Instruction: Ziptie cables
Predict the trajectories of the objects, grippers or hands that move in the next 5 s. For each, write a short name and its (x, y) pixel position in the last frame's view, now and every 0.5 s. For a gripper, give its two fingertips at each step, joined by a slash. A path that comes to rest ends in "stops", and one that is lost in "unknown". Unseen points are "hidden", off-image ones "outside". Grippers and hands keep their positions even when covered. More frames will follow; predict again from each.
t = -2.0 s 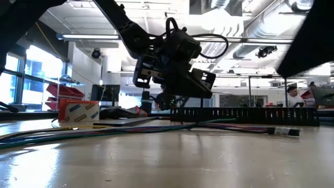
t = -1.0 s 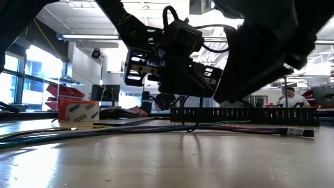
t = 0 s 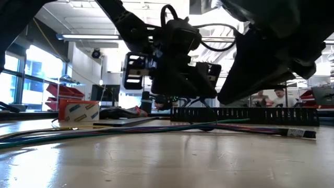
black zip tie: (216, 98) (217, 95) (217, 93) (218, 93) (218, 92) (213, 94) stops
robot's left gripper: (213, 95)/(198, 95) (215, 100)/(201, 102) (217, 94)/(210, 94) (215, 91)/(209, 91) (217, 88)/(214, 88) (212, 93)/(212, 93) (208, 94)/(208, 94) (208, 94)/(208, 94) stops
robot's right gripper: (221, 101)/(221, 101) (220, 88)/(220, 88) (220, 83)/(220, 83) (221, 85)/(221, 85) (222, 85)/(222, 85) (236, 83)/(236, 83) (293, 100)/(294, 102) (170, 31)/(187, 45) (216, 92)/(227, 90) (212, 96)/(220, 95) (222, 95)/(222, 95)

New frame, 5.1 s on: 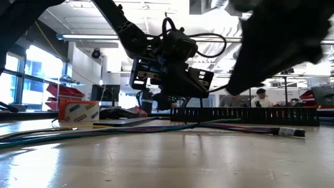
black zip tie: (211, 93) (210, 92) (211, 91) (212, 91) (212, 91) (214, 92) (217, 95) (219, 94) (221, 93) (221, 95) (222, 99)
robot's left gripper: (205, 95)/(204, 95) (203, 97)/(202, 97) (201, 96)/(200, 96) (201, 96)/(201, 96) (202, 95)/(201, 95) (200, 96)/(200, 96) (199, 99)/(199, 98) (200, 100)/(199, 100) (200, 100)/(199, 100) (199, 101)/(199, 101) (200, 104)/(200, 104)
robot's right gripper: (233, 93)/(233, 93) (229, 25)/(229, 26) (212, 80)/(225, 82) (201, 95)/(215, 94) (200, 94)/(205, 94) (207, 97)/(207, 97) (241, 106)/(241, 106) (322, 54)/(325, 53) (207, 89)/(226, 92) (202, 95)/(214, 95) (210, 101)/(210, 101)

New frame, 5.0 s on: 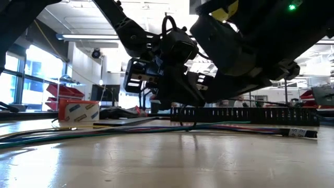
multicolored cable bundle: (148, 128) (150, 120) (149, 115) (148, 116) (149, 116) (149, 116) (149, 116) (149, 116) (147, 119) (144, 130) (144, 130)
black zip tie: (222, 99) (242, 109) (255, 110) (258, 106) (260, 103) (261, 103) (261, 103) (263, 101) (267, 106) (269, 128) (268, 125)
robot's left gripper: (200, 104)/(200, 104) (199, 105)/(199, 105) (198, 107)/(198, 106) (199, 107)/(198, 107) (201, 105)/(200, 105) (201, 108)/(200, 108) (201, 107)/(201, 107) (201, 107)/(201, 107) (201, 109)/(200, 109) (207, 113)/(199, 113) (174, 53)/(157, 45)
robot's right gripper: (210, 101)/(210, 101) (258, 117)/(258, 117) outside outside (233, 54)/(245, 63) (210, 111)/(223, 106) (203, 102)/(212, 100) (210, 107)/(210, 107) (253, 122)/(253, 122) (324, 147)/(324, 147) (304, 64)/(314, 68)

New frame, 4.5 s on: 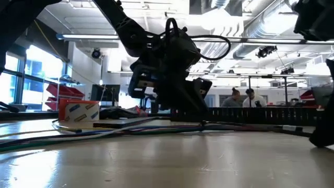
black zip tie: (269, 128) (268, 125) (266, 122) stops
black zip tie: (56, 126) (56, 126) (56, 126) (54, 126) (50, 127) (56, 108) (62, 79) (52, 66) (67, 67) (67, 67) (102, 64)
robot's left gripper: (207, 113)/(199, 113) (174, 53)/(157, 45) (91, 68)/(69, 59) (75, 114)/(53, 114) (71, 146)/(63, 148) (90, 119)/(90, 119) (98, 26)/(98, 26) outside outside outside outside
robot's right gripper: (324, 147)/(324, 147) (304, 64)/(314, 68) outside outside (151, 13)/(174, 26) outside outside outside outside outside outside

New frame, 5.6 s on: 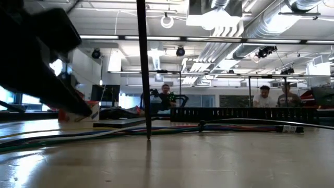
black zip tie: (144, 60) (161, 60) (177, 60) (196, 61) (216, 63) (234, 64) (248, 64) (259, 64) (255, 63) (259, 63) (268, 64)
robot's left gripper: (90, 114)/(78, 108) (90, 140)/(75, 129) (99, 159)/(92, 154) (91, 138)/(78, 138) (88, 118)/(83, 125) (59, 138)/(59, 138) (74, 100)/(72, 99) (83, 150)/(73, 154) (110, 105)/(109, 101) (102, 155)/(98, 159) (97, 161)/(95, 163)

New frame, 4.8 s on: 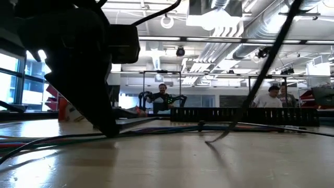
multicolored cable bundle: (145, 132) (146, 132) (149, 118) (151, 117) (151, 116) (152, 116) (154, 126) (156, 131) (152, 128) stops
black zip tie: (267, 126) (268, 128) (260, 118) (265, 121) (264, 119) (263, 119) (264, 126) (263, 133) (258, 133) (255, 134) (255, 135)
black zip tie: (268, 64) hidden (4, 92) (18, 80) (68, 66) (53, 67) (66, 84) (83, 103) (66, 98) (58, 101) (63, 104)
robot's left gripper: (98, 159)/(94, 163) (96, 162)/(96, 162) (107, 110)/(107, 110) (113, 107)/(113, 107) (113, 104)/(113, 104) (104, 103)/(104, 103) (92, 110)/(82, 108) (86, 38)/(75, 27) (44, 49)/(31, 44) (47, 91)/(40, 90) (64, 91)/(63, 92)
robot's right gripper: outside outside outside outside outside outside outside (88, 69)/(88, 69) (64, 59)/(64, 59) (51, 61)/(51, 61) (54, 66)/(54, 66)

